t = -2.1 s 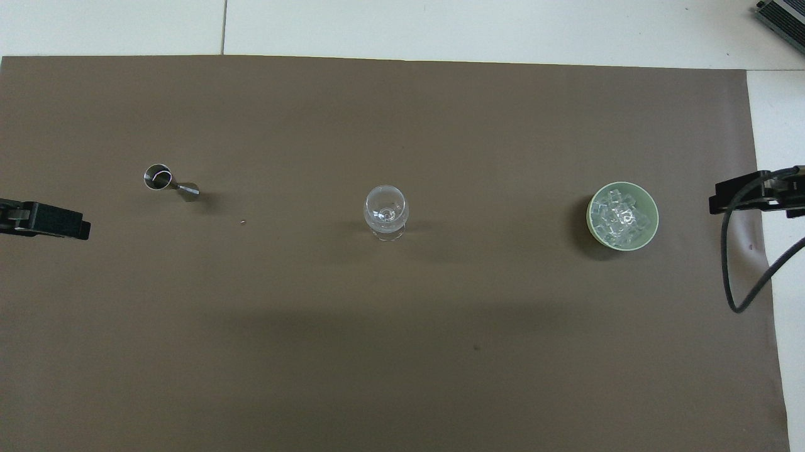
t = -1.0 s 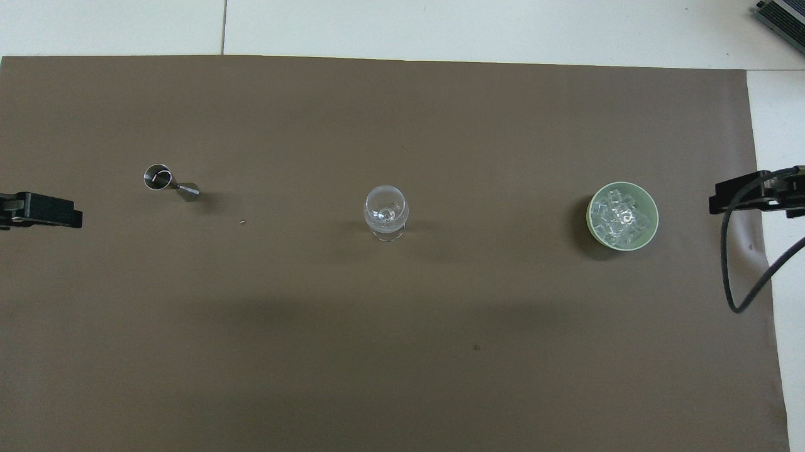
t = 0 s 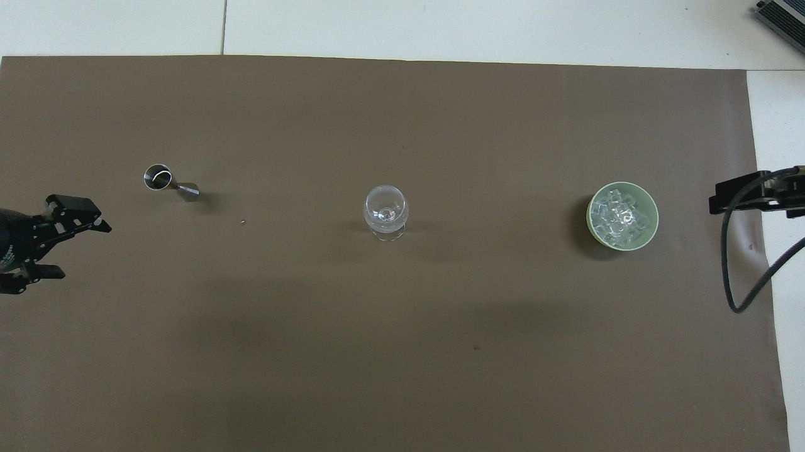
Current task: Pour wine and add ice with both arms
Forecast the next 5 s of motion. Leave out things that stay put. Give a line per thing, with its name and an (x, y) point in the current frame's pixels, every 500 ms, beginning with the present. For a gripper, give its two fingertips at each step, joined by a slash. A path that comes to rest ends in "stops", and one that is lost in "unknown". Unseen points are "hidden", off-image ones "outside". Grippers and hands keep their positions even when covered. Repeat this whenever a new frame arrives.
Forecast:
robot's left gripper: (103, 227)/(59, 269) (74, 213)/(59, 271) (66, 219)/(56, 279) (72, 227)/(73, 286) (85, 220)/(94, 275) (78, 202)/(99, 250) (90, 196)/(117, 233) (114, 191)/(144, 225) (133, 183)/(166, 213) (151, 181)/(185, 208) (162, 179)/(196, 206)

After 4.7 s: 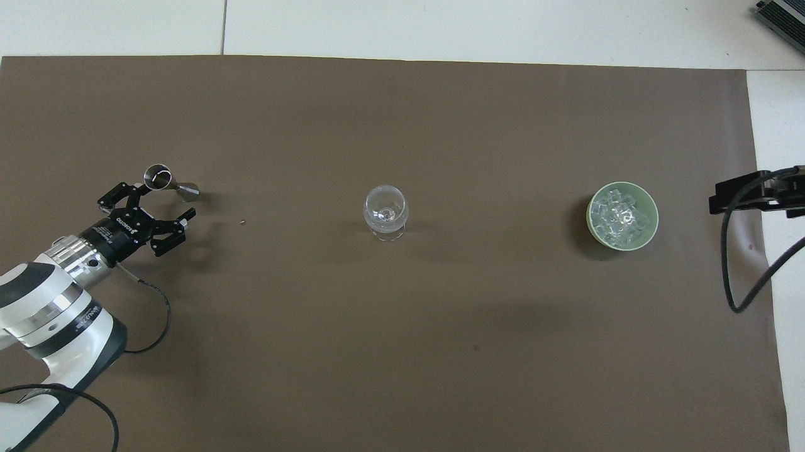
steel jigger: (170, 182) (170, 182) (171, 183) (175, 185) (176, 186) (176, 185) (174, 183) (180, 170) (209, 152) (246, 143) (286, 148)
robot's left gripper: (158, 180)/(192, 207) (162, 179)/(196, 206) (169, 178)/(193, 196) (175, 180)/(189, 190) (178, 182)/(186, 188) (178, 182)/(186, 188) (175, 179)/(183, 185) (180, 168)/(188, 174) (209, 151)/(218, 157) (250, 140)/(259, 146) (284, 148)/(294, 154)

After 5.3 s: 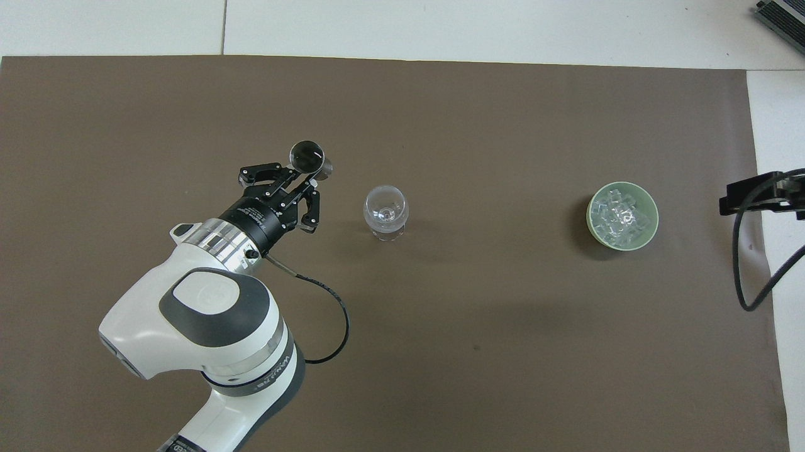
steel jigger: (311, 159) (328, 173) (340, 175) (345, 176) (353, 180) stops
robot's left gripper: (306, 160)/(315, 166) (322, 173)/(331, 179) (331, 175)/(340, 181) (334, 174)/(342, 180) (339, 178)/(347, 185) (339, 177)/(347, 185) (343, 176)/(350, 184) stops
robot's right gripper: (799, 210)/(727, 206) (793, 200)/(722, 196) (792, 193)/(721, 189) (791, 187)/(721, 184) (786, 186)/(716, 182) (781, 191)/(712, 187) (779, 194)/(710, 191) stops

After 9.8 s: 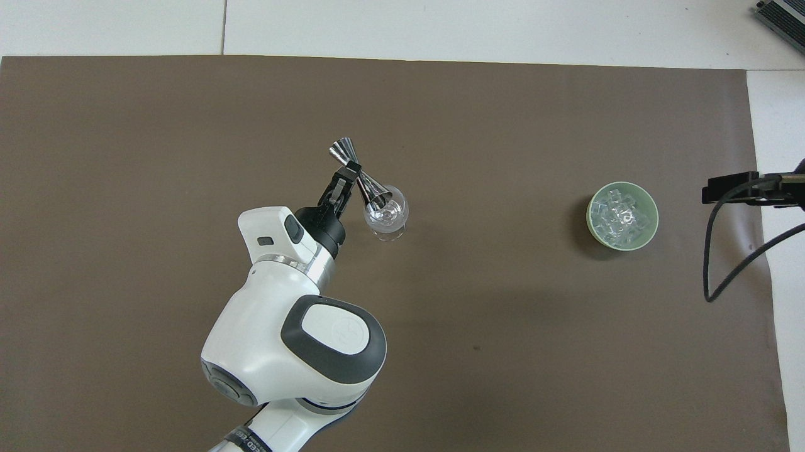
steel jigger: (362, 176) (361, 174) (361, 172) (362, 170) (362, 168) (362, 168) (362, 170) (360, 171) (339, 166) (304, 153) (280, 163)
robot's left gripper: (354, 163)/(351, 170) (353, 160)/(350, 167) (353, 159)/(349, 166) (353, 154)/(350, 161) (354, 153)/(350, 160) (354, 153)/(350, 160) (354, 153)/(350, 160) (352, 160)/(350, 168) (328, 152)/(329, 160) (290, 139)/(293, 148) (265, 151)/(269, 160)

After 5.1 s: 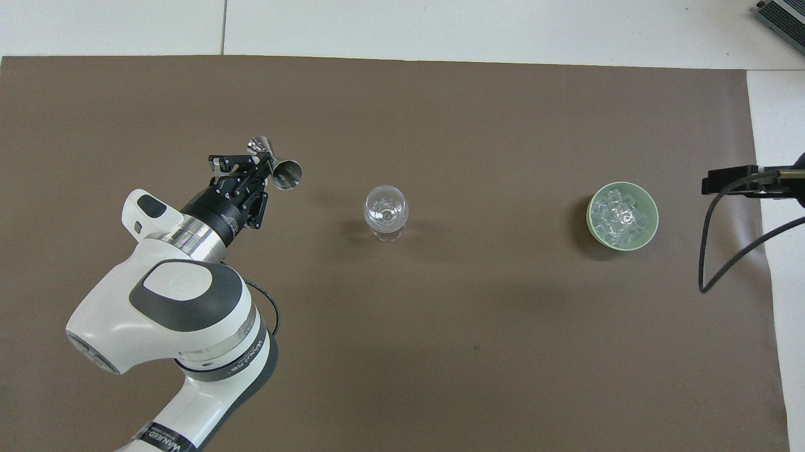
steel jigger: (277, 164) (260, 175) (256, 189) (253, 198) (222, 214) (206, 221) (182, 222) (160, 209) (159, 200) (167, 198) (172, 203)
clear ice cube: (611, 216) (611, 216) (611, 216) (611, 216) (611, 216) (611, 216) (614, 216) (620, 215) (627, 212) (621, 205) (521, 199)
robot's left gripper: (263, 152)/(267, 161) (246, 161)/(250, 170) (246, 177)/(251, 185) (247, 182)/(251, 191) (217, 198)/(220, 208) (204, 210)/(207, 220) (188, 216)/(191, 226) (159, 209)/(163, 218) (160, 196)/(164, 203) (168, 196)/(171, 204) (175, 201)/(178, 209)
robot's right gripper: (775, 189)/(708, 185) (762, 189)/(697, 185) (722, 217)/(664, 214) (696, 215)/(644, 215) (672, 211)/(624, 211) (653, 215)/(610, 215) (639, 215)/(615, 217) (635, 213)/(623, 214) (646, 209)/(633, 211) (644, 199)/(629, 202) (546, 194)/(531, 195)

